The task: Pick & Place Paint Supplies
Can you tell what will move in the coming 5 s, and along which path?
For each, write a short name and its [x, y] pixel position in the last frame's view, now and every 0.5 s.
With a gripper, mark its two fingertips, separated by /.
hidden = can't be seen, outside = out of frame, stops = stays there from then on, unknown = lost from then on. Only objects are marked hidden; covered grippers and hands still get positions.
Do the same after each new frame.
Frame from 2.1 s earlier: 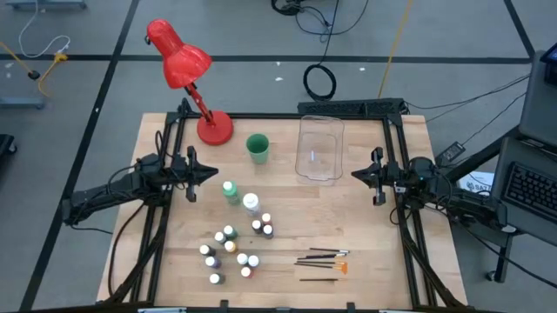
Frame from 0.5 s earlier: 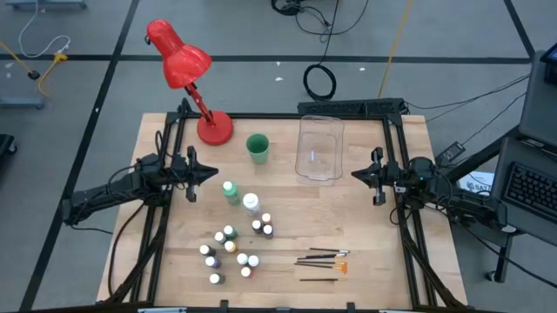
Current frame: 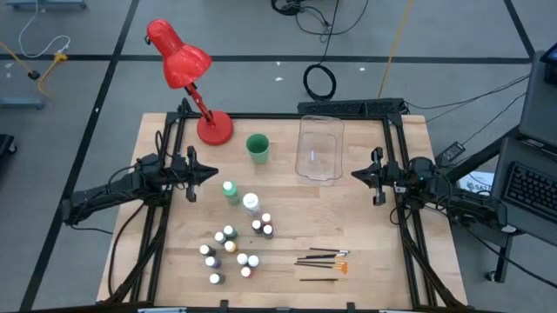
robot's left gripper: [219, 171]/[219, 172] [219, 171]/[219, 172] [219, 171]/[219, 172] [219, 171]/[219, 172] [218, 169]/[218, 171] [218, 168]/[219, 170] [217, 158]/[217, 159] stops
robot's right gripper: [350, 176]/[350, 176] [350, 176]/[350, 176] [350, 176]/[350, 176] [350, 176]/[350, 176] [350, 176]/[350, 176] [350, 176]/[350, 176] [358, 169]/[358, 169] [346, 173]/[346, 173] [337, 207]/[337, 206] [329, 265]/[327, 255] [344, 283]/[345, 274]

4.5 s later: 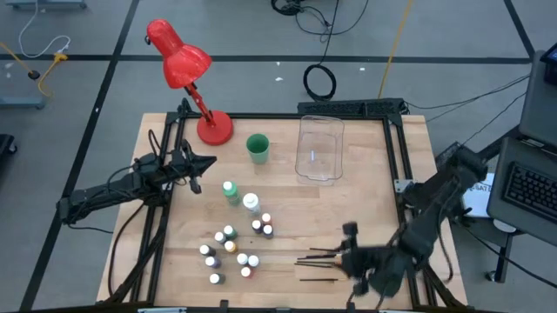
thin black paintbrush: [323, 280] [323, 280] [323, 280] [323, 280] [324, 278] [328, 266] [321, 237] [296, 206] [292, 202] [292, 201] [274, 198]
robot's left gripper: [217, 158]/[217, 159] [217, 158]/[218, 160] [218, 159]/[218, 161] [218, 160]/[218, 162] [218, 160]/[218, 162] [218, 160]/[218, 161] [215, 159]/[216, 160] [214, 157]/[215, 158] [216, 157]/[217, 158] [216, 151]/[217, 153] [228, 159]/[228, 161]
robot's right gripper: [329, 265]/[327, 255] [344, 283]/[345, 274] [347, 286]/[349, 277] [345, 285]/[347, 276] [349, 279]/[349, 279] [348, 273]/[348, 273] [304, 237]/[304, 237] [294, 197]/[294, 197] [294, 200]/[294, 200] [294, 198]/[294, 198] [275, 195]/[275, 195]

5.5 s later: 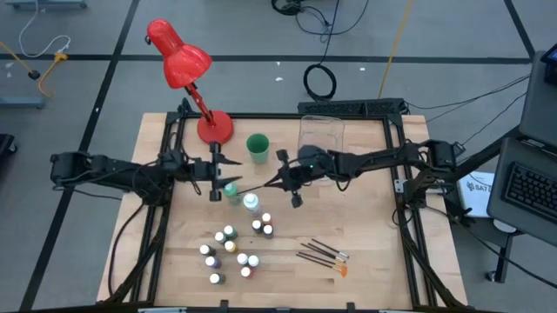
thin black paintbrush: [259, 188] [259, 183] [258, 183] [257, 178] [254, 157] [257, 140] [259, 142] [260, 143] [259, 148] stops
robot's left gripper: [243, 167]/[243, 180] [244, 183]/[239, 198] [244, 182]/[243, 190] [245, 182]/[245, 182] [247, 155]/[247, 155] [260, 133]/[260, 133] [266, 132]/[266, 132] [265, 133]/[267, 137] [255, 137]/[258, 149] [229, 153]/[231, 158] [228, 149]/[228, 150]
robot's right gripper: [265, 183]/[265, 183] [265, 179]/[265, 179] [264, 178]/[264, 178] [265, 179]/[265, 179] [284, 170]/[284, 166] [317, 183]/[317, 181] [320, 188]/[320, 188] [320, 189]/[320, 189] [320, 189]/[320, 189] [320, 187]/[320, 187] [320, 185]/[320, 185]

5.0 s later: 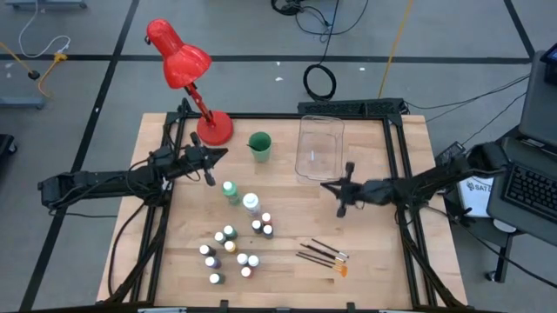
orange fan paintbrush: [322, 263] [322, 263] [322, 263] [322, 263] [321, 258] [319, 253] [317, 243] [309, 215] [298, 210] [298, 218] [297, 216]
robot's left gripper: [228, 149]/[228, 150] [229, 152]/[229, 153] [229, 153]/[229, 154] [229, 153]/[230, 154] [229, 153]/[229, 154] [229, 153]/[230, 154] [230, 156]/[230, 156] [232, 181]/[232, 181] [238, 178]/[238, 180] [279, 200]/[277, 207] [285, 211]/[275, 232]
robot's right gripper: [320, 185]/[320, 185] [337, 249]/[337, 249] [344, 276]/[345, 270] [345, 277]/[346, 272] [344, 274]/[344, 271] [344, 272]/[344, 272] [343, 248]/[343, 248] [325, 220]/[325, 220] [306, 213]/[306, 213] stops

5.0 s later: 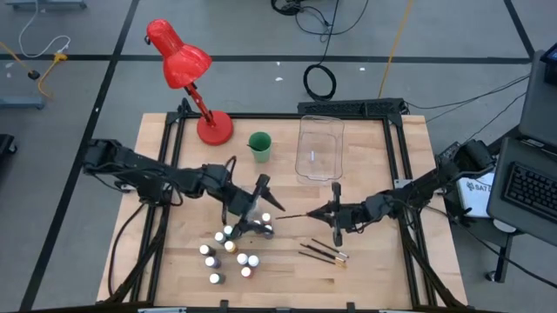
orange fan paintbrush: [297, 216] [299, 213] [298, 214] [298, 214] [296, 210] [278, 169] [265, 142] [263, 142] [261, 143] stops
robot's left gripper: [285, 211]/[275, 232] [289, 213]/[281, 229] [287, 214]/[283, 223] [286, 215]/[283, 221] [286, 217]/[286, 217] [275, 157]/[275, 157] [261, 127]/[261, 127] [262, 133]/[262, 133] [261, 133]/[264, 141] [236, 167]/[236, 168] [234, 165]/[234, 167]
robot's right gripper: [307, 213]/[307, 213] [307, 211]/[307, 211] [307, 211]/[307, 211] [307, 211]/[307, 211] [305, 209]/[305, 209] [310, 221]/[310, 219] [312, 231]/[312, 229] [312, 231]/[311, 229] [312, 231]/[311, 229] [312, 228]/[312, 226] [308, 224]/[308, 222]

